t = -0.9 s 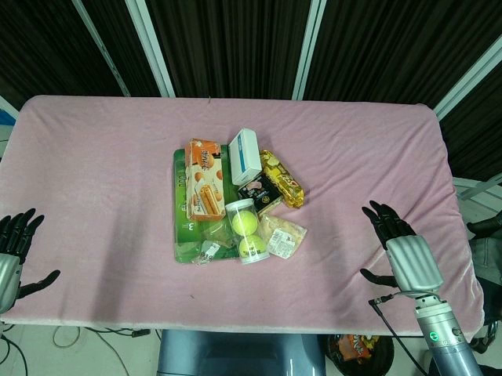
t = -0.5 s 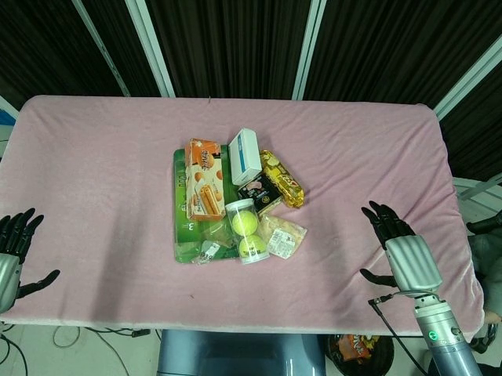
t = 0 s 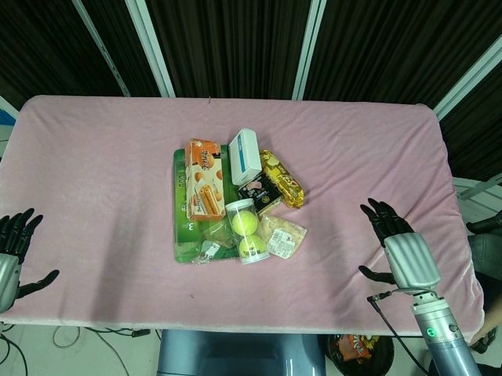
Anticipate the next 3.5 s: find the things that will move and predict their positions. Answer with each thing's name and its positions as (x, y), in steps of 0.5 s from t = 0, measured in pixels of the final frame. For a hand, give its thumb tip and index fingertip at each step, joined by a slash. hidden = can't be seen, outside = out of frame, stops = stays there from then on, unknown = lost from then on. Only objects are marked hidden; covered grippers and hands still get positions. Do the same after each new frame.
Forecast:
clear tube of tennis balls: (247, 231) (247, 231) (247, 231) (247, 231) (240, 226) (240, 223) (241, 224) (250, 218)
right robot hand: (359, 268)/(361, 205) (323, 258)/(303, 206) (274, 274)/(240, 232) (257, 257)/(219, 234) (246, 248)/(209, 231) (246, 239)/(214, 221) (246, 236)/(221, 224) (255, 230)/(232, 223)

